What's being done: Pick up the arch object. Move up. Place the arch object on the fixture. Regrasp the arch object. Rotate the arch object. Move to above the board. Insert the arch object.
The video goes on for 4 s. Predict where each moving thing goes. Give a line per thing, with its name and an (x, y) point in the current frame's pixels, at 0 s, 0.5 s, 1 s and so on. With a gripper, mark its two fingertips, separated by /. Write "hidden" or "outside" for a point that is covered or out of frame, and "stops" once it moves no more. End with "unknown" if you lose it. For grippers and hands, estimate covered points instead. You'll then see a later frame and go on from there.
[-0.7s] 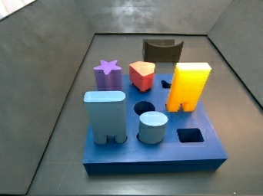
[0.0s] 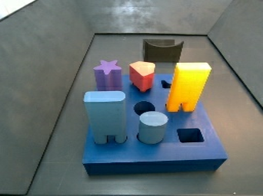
yellow arch block: hidden hidden (153, 0) (159, 10) (169, 26) (179, 43) (180, 54) (174, 61) (171, 65)
gripper: outside outside outside outside (183, 30)/(163, 30) (194, 40)/(175, 40) (200, 62)/(183, 63) (188, 69)/(171, 69) (186, 69)/(169, 69)

